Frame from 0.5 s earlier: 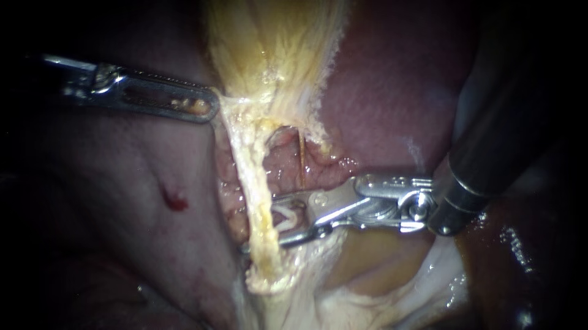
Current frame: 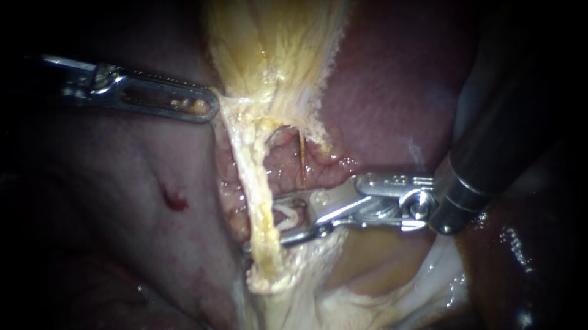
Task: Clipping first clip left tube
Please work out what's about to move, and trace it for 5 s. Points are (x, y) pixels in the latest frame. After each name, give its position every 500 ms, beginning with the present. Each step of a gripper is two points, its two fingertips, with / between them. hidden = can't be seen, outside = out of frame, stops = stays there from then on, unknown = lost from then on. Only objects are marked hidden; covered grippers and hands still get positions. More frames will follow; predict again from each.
white surgical clip: (272, 223) (286, 218) (300, 214) (306, 209) (306, 206) (305, 203) (294, 206) (288, 209) (296, 200) (289, 209) (276, 222)
right gripper: (250, 208)/(243, 249) (261, 204)/(259, 247) (272, 199)/(275, 244) (277, 195)/(282, 241) (277, 192)/(284, 237) (275, 189)/(283, 235) (265, 191)/(272, 238) (259, 195)/(264, 241) (268, 186)/(273, 232) (262, 193)/(265, 241) (249, 206)/(250, 255)

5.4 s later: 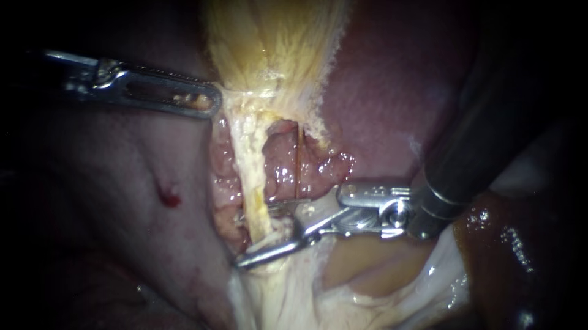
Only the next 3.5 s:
white surgical clip: (261, 232) (249, 240) (258, 246) (266, 251) (266, 251) (264, 250) (261, 249) (259, 248)
right gripper: (234, 217)/(234, 264) (217, 225)/(225, 272) (225, 230)/(235, 279) (233, 234)/(245, 284) (232, 234)/(245, 285) (231, 238)/(240, 276) (229, 242)/(236, 267) (227, 245)/(232, 258)

